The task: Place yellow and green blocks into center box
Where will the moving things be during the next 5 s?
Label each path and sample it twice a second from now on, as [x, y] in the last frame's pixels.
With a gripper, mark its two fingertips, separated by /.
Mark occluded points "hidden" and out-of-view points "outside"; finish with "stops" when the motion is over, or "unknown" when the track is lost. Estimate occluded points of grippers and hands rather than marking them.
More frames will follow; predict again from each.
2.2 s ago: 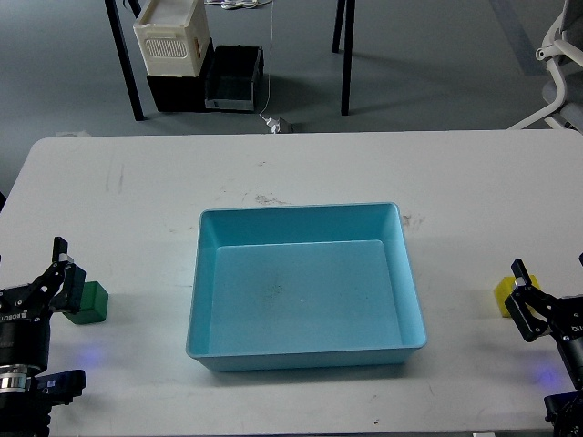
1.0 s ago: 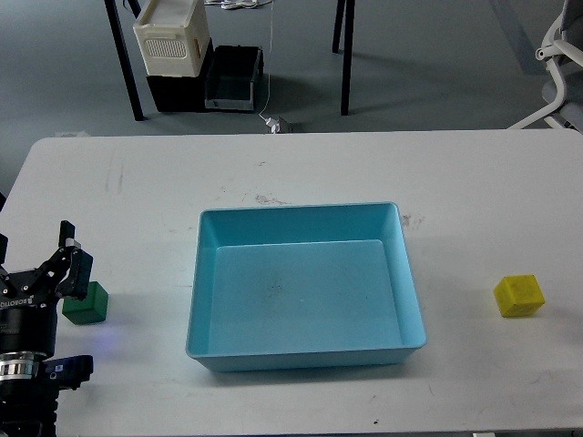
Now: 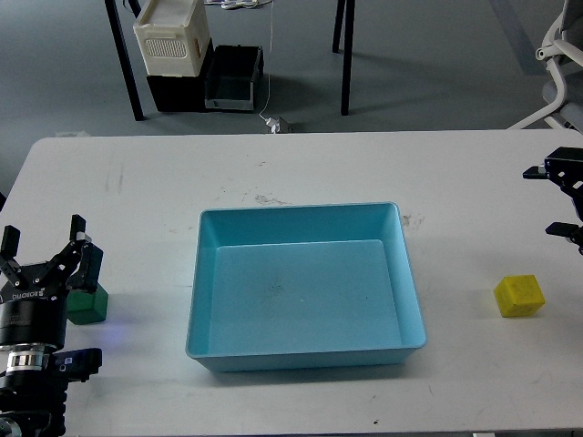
yellow block: [519, 296] [519, 296] [519, 296] [518, 296] [516, 296] [515, 297] [478, 233] [389, 224] [339, 271] [326, 299] [322, 307]
left gripper: [78, 218]/[12, 229] [78, 219]/[12, 230] [78, 221]/[12, 232] [79, 224]/[14, 235] [81, 228]/[15, 240] [82, 232]/[17, 244] stops
right gripper: [548, 229]/[526, 174] [523, 254]/[493, 236] [508, 270]/[492, 267] [511, 283]/[496, 280] [508, 288]/[493, 286] [505, 293]/[489, 291] [469, 233]/[456, 229] [382, 226]/[368, 226] [332, 275]/[316, 280] [314, 283]/[295, 289] [326, 216]/[291, 202]

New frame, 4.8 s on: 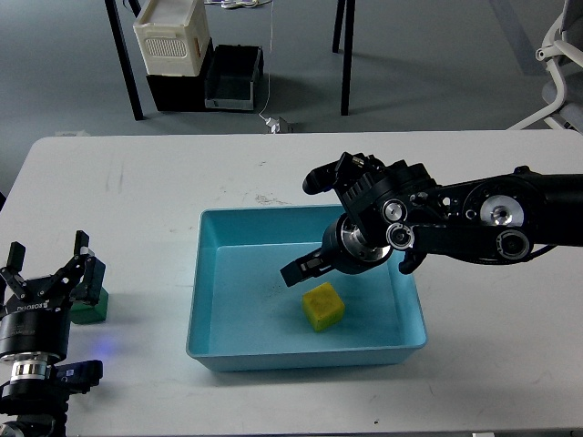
left gripper: [82, 234]/[17, 245] [82, 234]/[18, 245] [84, 231]/[19, 243] [84, 231]/[20, 242] [85, 230]/[21, 241] [69, 218]/[18, 229] [25, 192]/[6, 203] outside outside [24, 0]/[0, 0] [157, 34]/[116, 40]
right gripper: [306, 272]/[284, 277] [346, 159]/[297, 128] [386, 44]/[414, 1] [426, 19]/[467, 0] [462, 0]/[518, 0] [523, 39]/[576, 37] [562, 140]/[580, 133] [581, 190]/[581, 182] outside outside [581, 178]/[581, 169]

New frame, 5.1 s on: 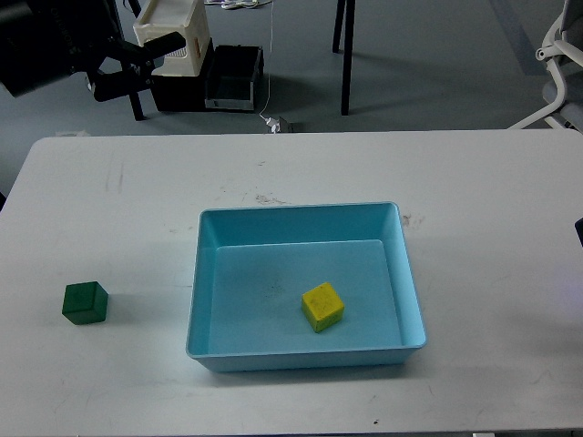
green block: [86, 302] [86, 302] [86, 302] [86, 302] [86, 302] [86, 302] [86, 302] [102, 280] [157, 237] [310, 201] [316, 269]
left gripper: [180, 40]/[137, 47] [221, 141]/[182, 163] [169, 215]/[139, 219] [111, 259]/[89, 258] [107, 272]/[86, 270] [106, 282]/[85, 279] [104, 292]/[84, 288] [119, 275]/[103, 274] [169, 231]/[154, 235] [322, 193]/[305, 201] [331, 271]/[310, 270]
right gripper: [581, 178]/[581, 169] [573, 182]/[581, 173] [569, 191]/[581, 183] [559, 197]/[581, 189] [557, 200]/[581, 191] [557, 202]/[581, 194] [557, 204]/[581, 196] [556, 206]/[581, 198] [557, 207]/[581, 199] [562, 208]/[581, 200] [559, 215]/[581, 207]

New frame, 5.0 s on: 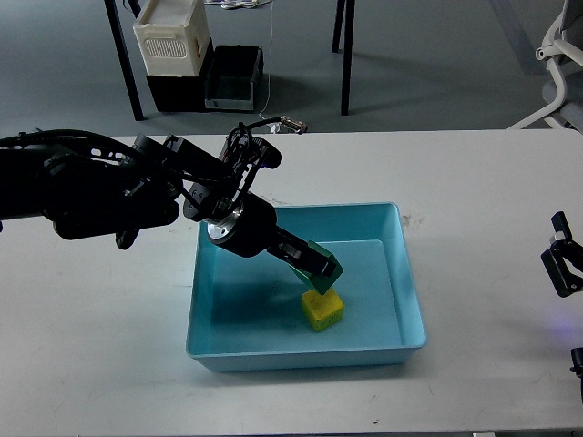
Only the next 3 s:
green block: [316, 268] [315, 285] stops
left gripper: [331, 269]/[311, 269] [330, 287]/[309, 283] [354, 235]/[324, 232] [350, 2]/[314, 20] outside [16, 90]/[0, 97] [0, 225]/[0, 237]
right gripper: [558, 215]/[581, 207] [560, 215]/[581, 207] [558, 215]/[581, 207] [553, 207]/[581, 199] [559, 202]/[581, 194] [549, 213]/[581, 205] [549, 228]/[581, 219]

